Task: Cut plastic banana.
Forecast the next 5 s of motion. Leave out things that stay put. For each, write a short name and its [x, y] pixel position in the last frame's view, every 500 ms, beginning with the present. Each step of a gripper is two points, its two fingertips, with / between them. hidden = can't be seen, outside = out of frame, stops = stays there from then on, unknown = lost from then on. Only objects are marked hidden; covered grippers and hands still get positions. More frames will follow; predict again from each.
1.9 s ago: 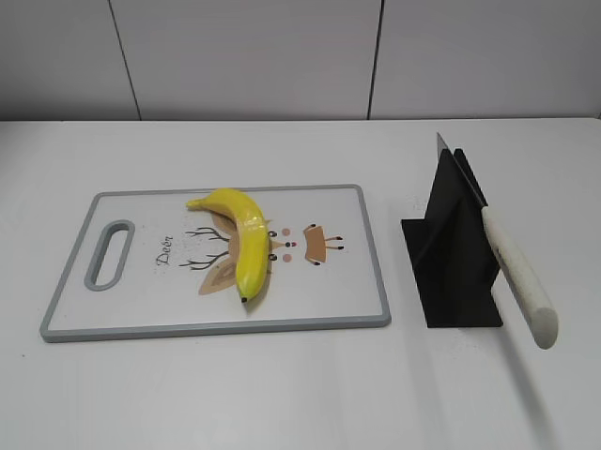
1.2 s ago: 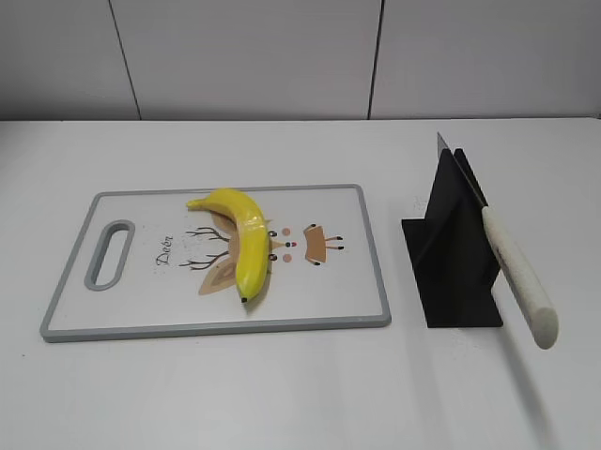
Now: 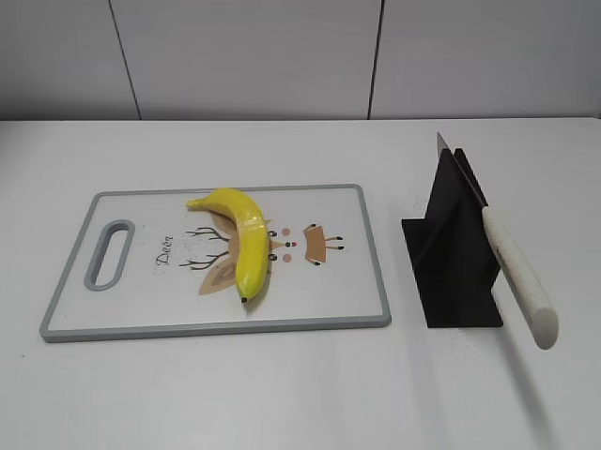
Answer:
knife with white handle: [494, 234] [494, 234] [494, 234] [494, 234] [494, 234] [495, 236] [500, 223] [505, 186] [493, 86] [438, 24] [401, 33]
robot's right gripper: outside outside outside [563, 266]/outside [488, 264]/[547, 254] [479, 299]/[530, 292] [498, 307]/[518, 305] [496, 237]/[517, 236] [493, 113]/[515, 113] [429, 47]/[444, 41] [432, 77]/[439, 67]

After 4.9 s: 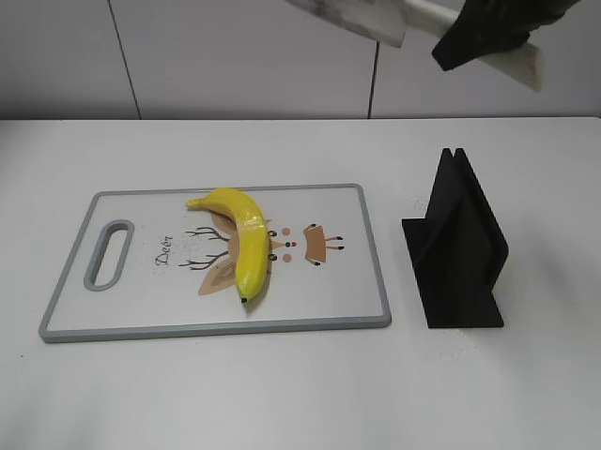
knife with white handle: [413, 25] [340, 70] [287, 111] [271, 133] [271, 143] [275, 179] [277, 208] [278, 191] [282, 153] [292, 152] [315, 118]
robot's left gripper: outside outside/[13, 66] [143, 77]/[147, 126] [167, 125]/[170, 153] [184, 165]/[184, 166] [201, 222]/[201, 222] [206, 249]/[206, 249] [204, 236]/[204, 237] [192, 172]/[192, 172] [187, 153]/[187, 197] [122, 87]/[140, 134]
robot's right gripper: [437, 63]/[446, 55] [391, 129]/[391, 118] [347, 137]/[344, 126] [335, 147]/[332, 137] [338, 162]/[335, 152] [343, 207]/[339, 198] [344, 229]/[341, 221] [345, 219]/[342, 210] [350, 156]/[347, 146] [360, 159]/[357, 149] [374, 149]/[373, 139]

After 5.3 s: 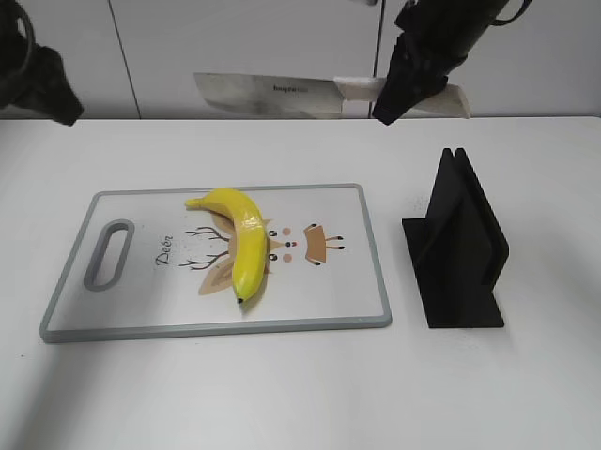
knife with white handle: [329, 97] [371, 50] [437, 74] [504, 97] [524, 129] [519, 161] [511, 186] [497, 207] [491, 222] stops
robot's left gripper: [29, 98]/[73, 125] outside outside outside stops
robot's right gripper: [377, 118]/[381, 111] [390, 79]/[401, 76] [444, 98]/[459, 97] [514, 136]/[533, 136] [545, 175]/[566, 176] [532, 198]/[552, 199] [507, 223]/[526, 224] [499, 238]/[517, 239] [468, 241]/[528, 245] [508, 265]/[576, 265] outside

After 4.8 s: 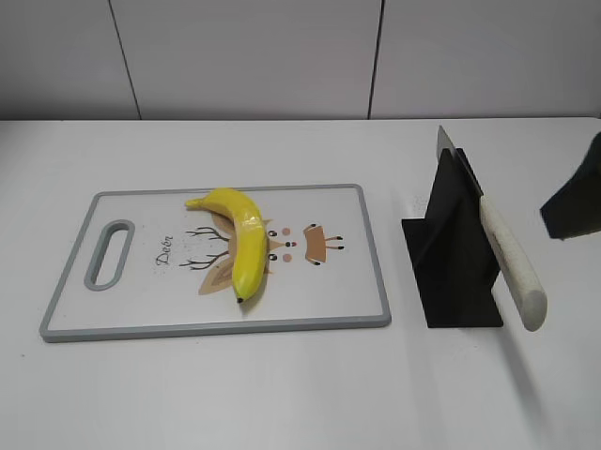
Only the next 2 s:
robot's right gripper: [555, 228]/outside outside outside outside outside

